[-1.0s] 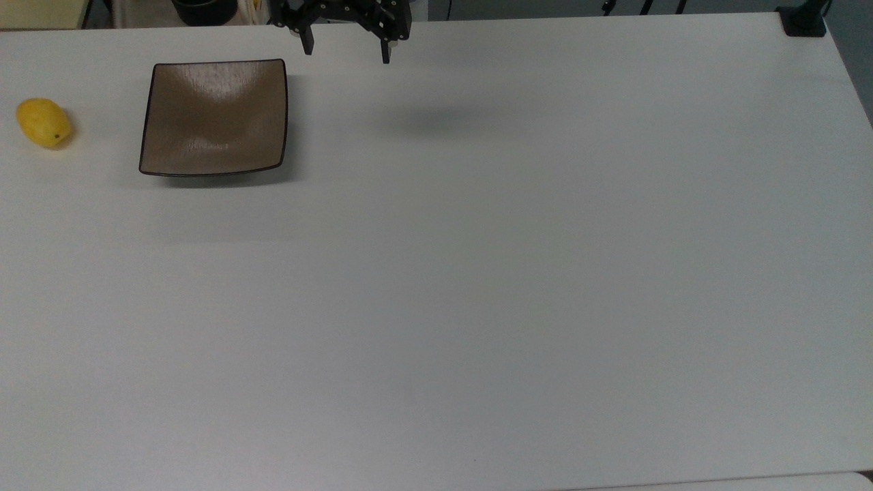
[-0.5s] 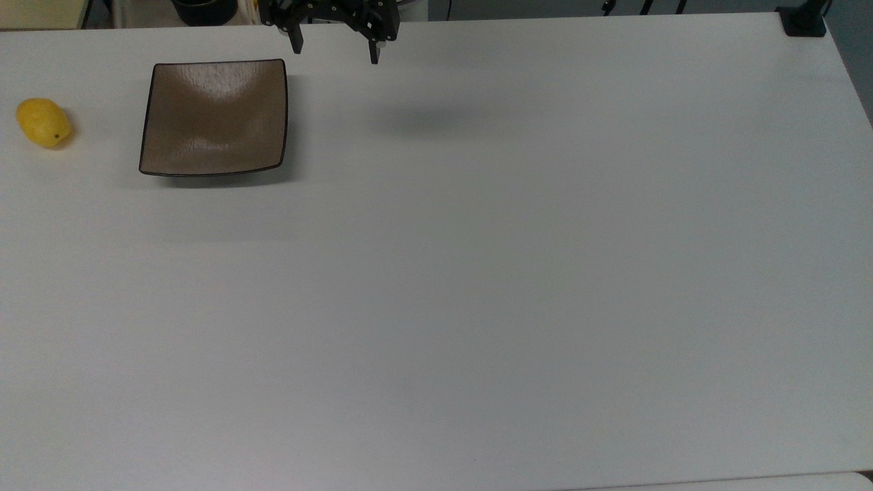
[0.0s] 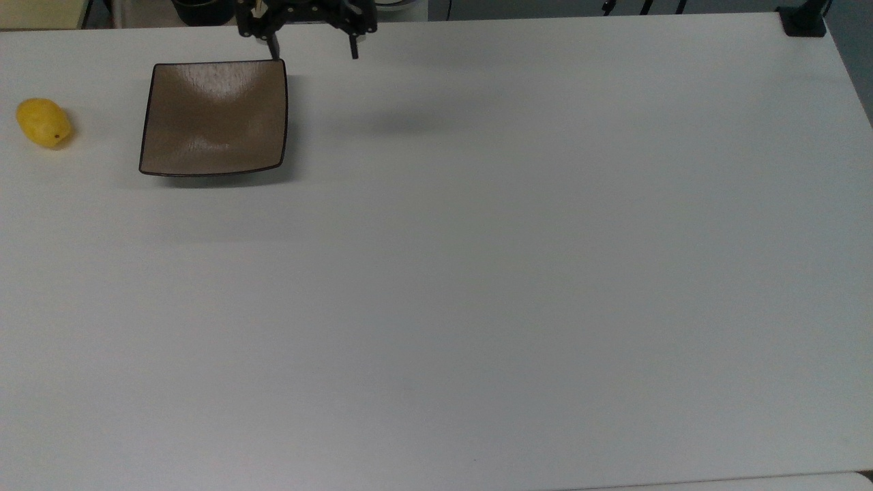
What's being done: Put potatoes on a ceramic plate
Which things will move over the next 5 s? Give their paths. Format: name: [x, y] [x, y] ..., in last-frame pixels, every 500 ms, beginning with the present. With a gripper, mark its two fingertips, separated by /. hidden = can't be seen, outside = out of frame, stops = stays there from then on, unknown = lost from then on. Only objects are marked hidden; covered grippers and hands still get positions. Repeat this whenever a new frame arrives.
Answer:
yellow potato: [44, 123] [44, 123] [44, 123] [44, 123] [44, 123] [44, 123] [44, 123] [40, 121] [30, 113] [65, 110] [132, 122]
gripper: [282, 55]/[354, 53] [188, 80]/[260, 72] [81, 89]/[150, 73] [46, 105]/[110, 85] [23, 119]/[83, 98] [27, 132]/[82, 108] [24, 135]/[78, 111] [22, 136]/[61, 121] [11, 129]/[52, 114] [48, 124]/[91, 112] [115, 132]/[159, 127]

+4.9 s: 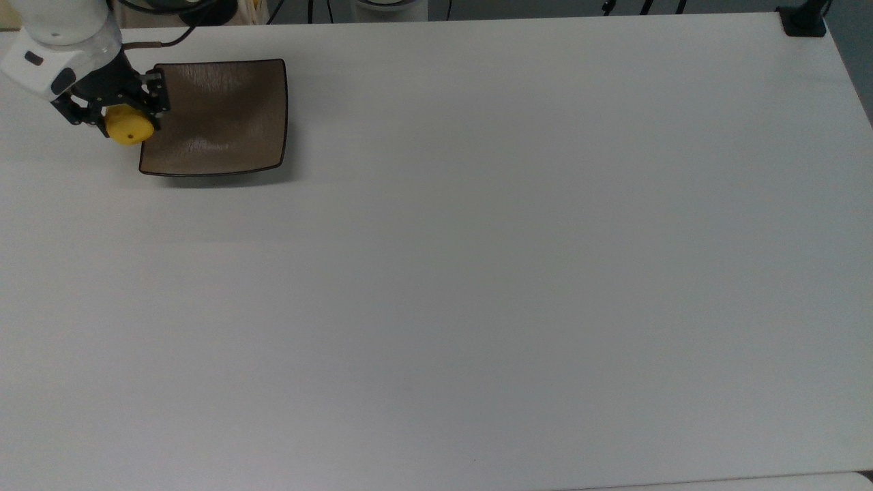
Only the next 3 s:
yellow potato: [128, 120] [160, 135] [217, 106] [234, 110] stops
gripper: [109, 132]/[154, 125] [135, 138]/[184, 136] [124, 134]/[187, 132] [139, 107]/[202, 109] [210, 64]/[276, 72] [315, 51]/[387, 50] [303, 53]/[374, 54]

